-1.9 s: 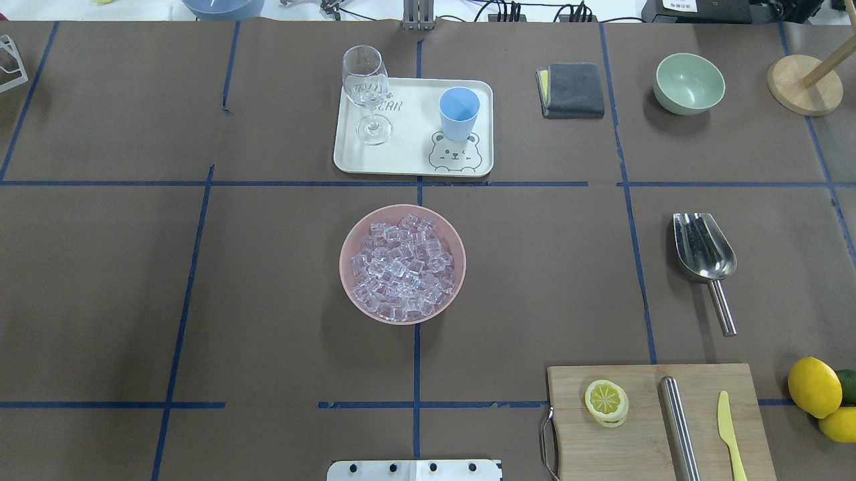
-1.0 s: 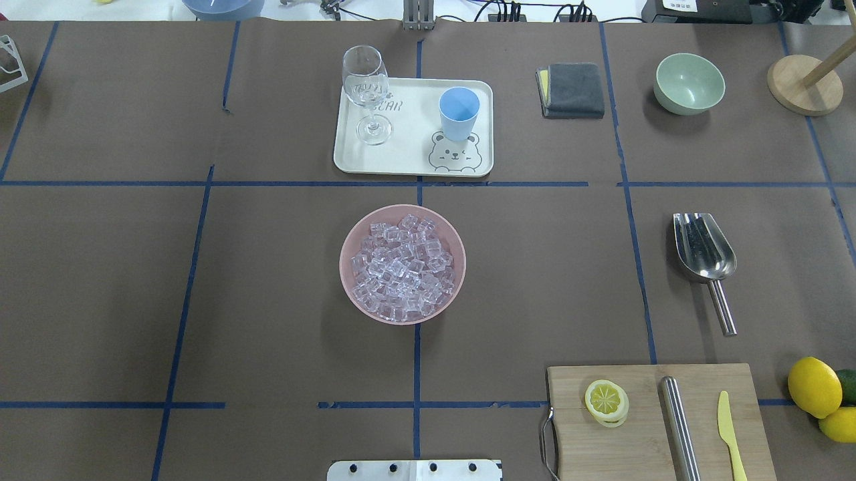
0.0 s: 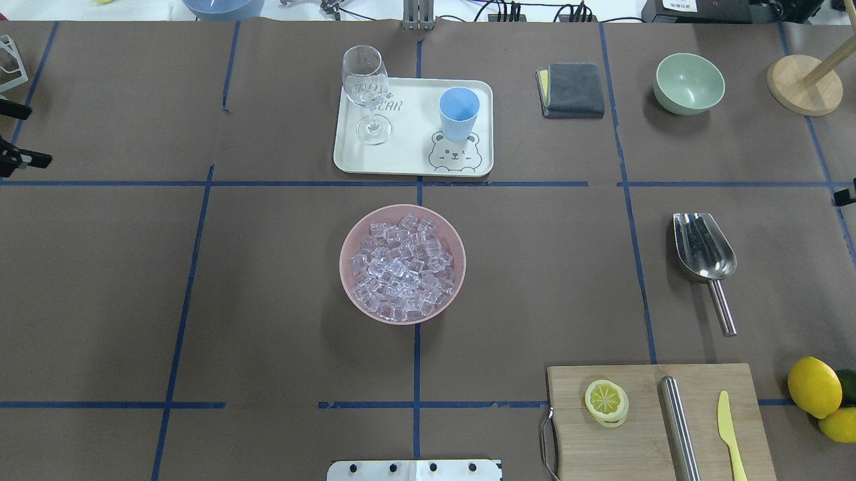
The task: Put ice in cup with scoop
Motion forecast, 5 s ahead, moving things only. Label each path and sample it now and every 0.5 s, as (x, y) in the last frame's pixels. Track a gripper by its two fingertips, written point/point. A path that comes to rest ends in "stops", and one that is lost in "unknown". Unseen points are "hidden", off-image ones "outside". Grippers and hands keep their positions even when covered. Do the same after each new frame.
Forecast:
metal ice scoop: (708, 259) (708, 259) (708, 259) (708, 259) (708, 257) (709, 250) (716, 202) (712, 129) (656, 104) (582, 95) (567, 145)
robot's left gripper: (54, 123)/(69, 169) (110, 141)/(119, 188) (119, 146)/(127, 193) (119, 146)/(127, 193) (120, 145)/(128, 193) (121, 144)/(130, 191) (124, 142)/(132, 189) (125, 140)/(133, 188) (126, 140)/(133, 189) (125, 141)/(133, 189) (163, 156)/(168, 204)
robot's right gripper: (818, 209)/outside (744, 242)/(790, 251) (702, 284)/(754, 289) (687, 304)/(737, 306) (689, 309)/(724, 310) (702, 308)/(714, 308) (716, 254)/(728, 255) (713, 197)/(725, 195) (658, 165)/(672, 162) (599, 161)/(611, 153) (636, 186)/(642, 173)

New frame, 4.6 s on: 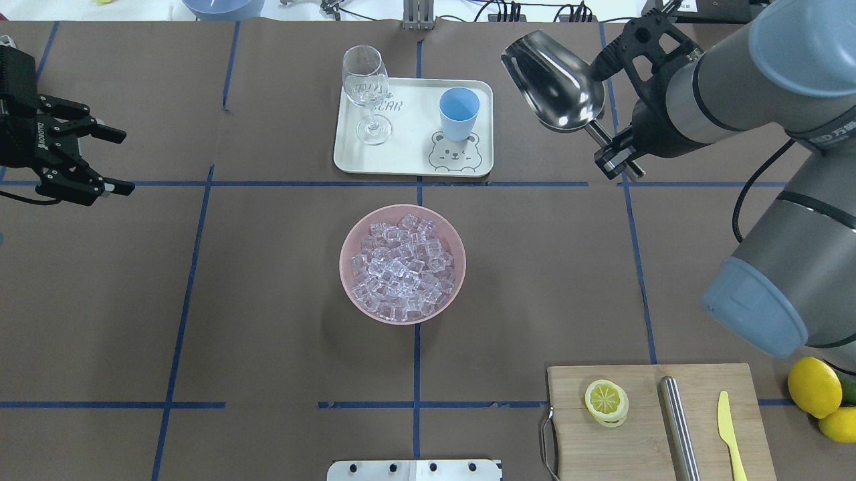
metal ice scoop: (563, 92) (568, 162) (568, 212) (558, 226) (547, 229) (525, 231) (504, 232) (493, 232) (487, 235) (480, 241) (474, 244)
robot's left gripper: (126, 141)/(134, 189) (186, 166)/(189, 214) (264, 208)/(266, 257) (302, 248)/(304, 298) (319, 262)/(320, 310) (331, 268)/(331, 316) (335, 270)/(334, 319) stops
robot's right gripper: (600, 161)/(611, 152) (639, 198)/(645, 184) (632, 240)/(636, 227) (631, 242)/(632, 228) (617, 228)/(616, 213) (589, 223)/(587, 208) (565, 219)/(563, 205) (557, 212)/(555, 199) (555, 221)/(552, 207) (545, 230)/(542, 216) (533, 233)/(530, 220)

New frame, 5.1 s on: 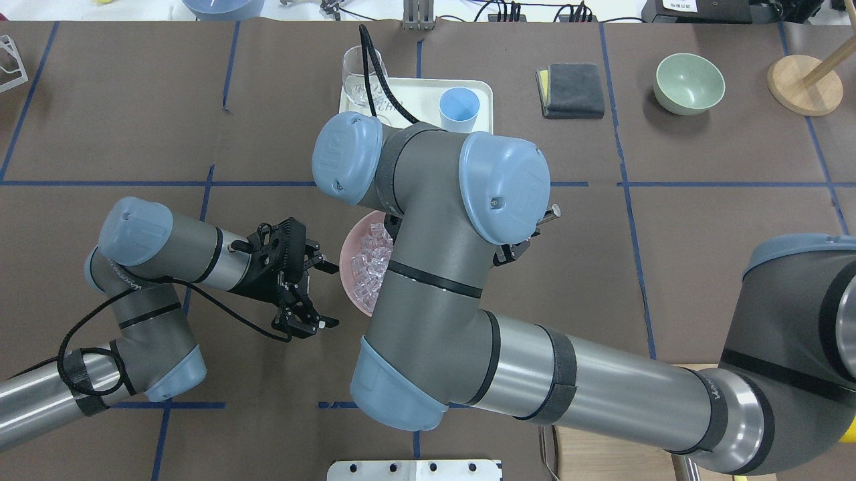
metal ice scoop: (473, 244) (473, 244) (473, 244) (473, 243) (469, 245) (462, 248) (454, 252) stops
robot's left gripper: (337, 274)/(335, 323) (341, 273)/(340, 322) (339, 251)/(344, 299) (343, 250)/(349, 298) (352, 254)/(358, 303) stops
robot's right gripper: (533, 233)/(530, 220) (534, 232)/(531, 218) (534, 230)/(531, 216) (535, 230)/(532, 216) (530, 231)/(527, 218) (521, 237)/(518, 224) (509, 244)/(507, 231) (503, 247)/(501, 234) (503, 249)/(501, 236) (512, 254)/(511, 241) (509, 254)/(508, 242)

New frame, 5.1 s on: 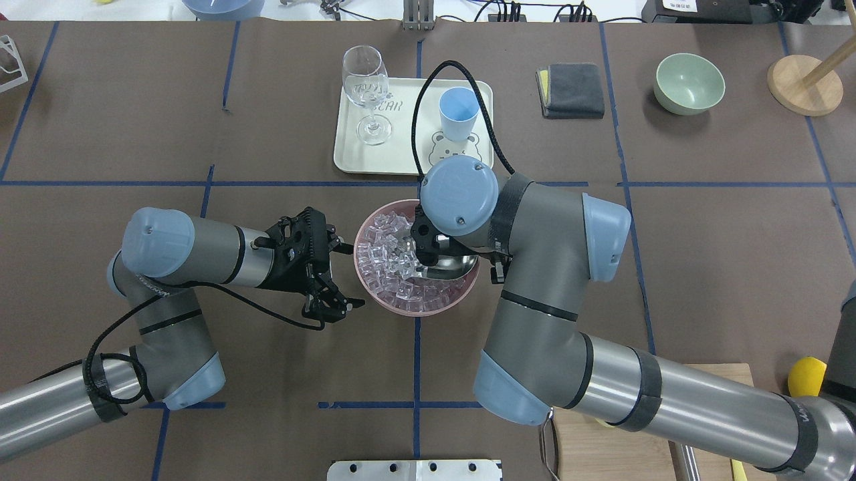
metal ice scoop: (449, 255) (449, 250) (448, 245) (455, 228) (460, 213) (495, 162) (534, 147) (533, 135) (504, 112) (493, 113) (479, 118)
robot's left gripper: (355, 254)/(361, 303) (354, 253)/(361, 302) (354, 251)/(360, 300) (353, 250)/(360, 299) (352, 249)/(359, 298) (329, 225)/(337, 273) (272, 194)/(281, 242) (180, 147)/(195, 194) (66, 93)/(94, 137) (38, 92)/(69, 135) (34, 97)/(64, 140)
robot's right gripper: (508, 255)/(507, 243) (507, 254)/(506, 242) (507, 254)/(508, 242) (512, 248)/(513, 236) (519, 230)/(522, 218) (549, 205)/(555, 194) (582, 198)/(589, 188) (572, 189)/(582, 180) (532, 168)/(543, 163) (508, 173)/(519, 170) (497, 180)/(508, 176)

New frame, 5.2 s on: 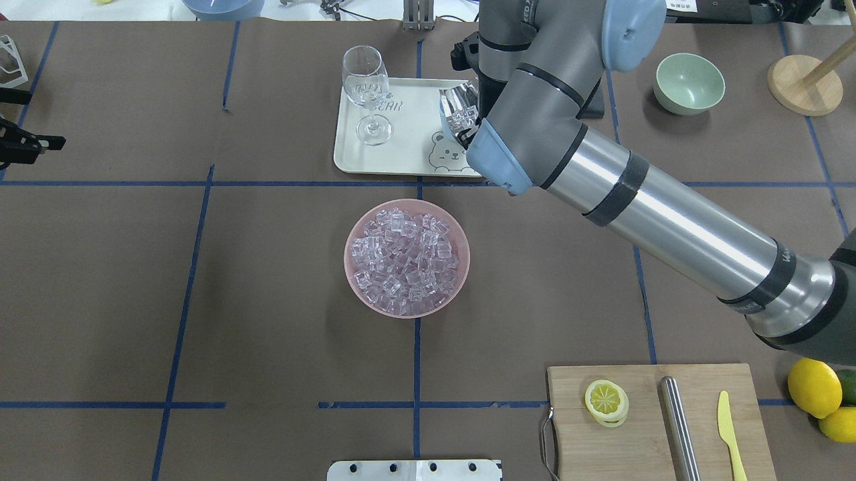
metal ice scoop: (473, 120) (473, 120) hidden hidden hidden hidden hidden hidden hidden (698, 106) (742, 99)
robot's left gripper: (31, 100)/(62, 142) (30, 103)/(61, 145) (30, 104)/(61, 146) (30, 103)/(61, 145) (30, 103)/(61, 145) (30, 103)/(61, 145) (31, 104)/(61, 146) (31, 104)/(61, 146) (30, 105)/(61, 146) (1, 109)/(36, 148) outside/(22, 158)
robot's right gripper: (495, 180)/(506, 176) (505, 176)/(517, 171) (521, 163)/(533, 157) (548, 162)/(559, 154) (556, 153)/(566, 144) (565, 142)/(575, 132) (573, 137)/(582, 127) (582, 139)/(591, 128) (639, 156)/(648, 146) (717, 164)/(728, 155) (773, 163)/(785, 156)

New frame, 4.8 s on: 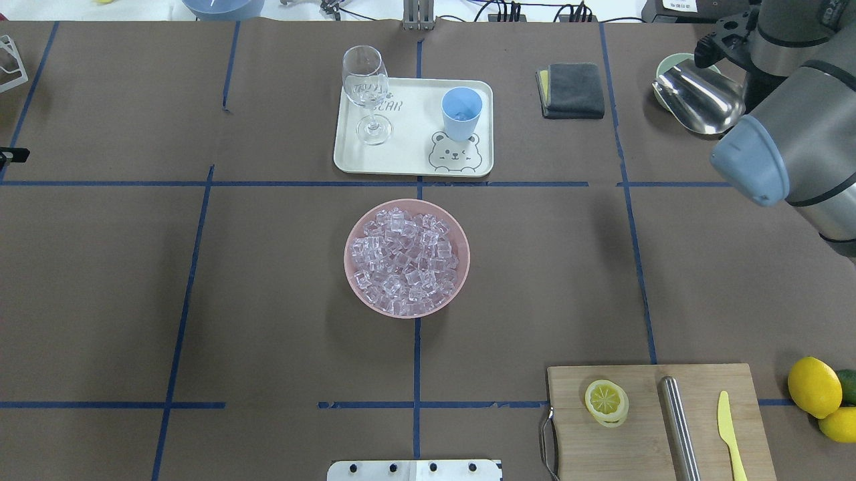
metal ice scoop: (713, 106) (776, 92) (802, 114) (781, 139) (759, 163) (741, 195) (726, 227) (719, 244) (714, 253) (709, 262) (710, 263)
robot's left gripper: outside/(26, 155) outside/(14, 160) outside outside outside outside outside outside stops
robot's right gripper: (749, 167)/(761, 159) (798, 153)/(811, 148) (814, 176)/(827, 173) (804, 193)/(817, 192) (762, 222)/(775, 222) (730, 252)/(743, 253) (724, 283)/(737, 283) (721, 305)/(733, 305) (717, 316)/(729, 316) (704, 314)/(737, 313) (725, 252)/(780, 254)

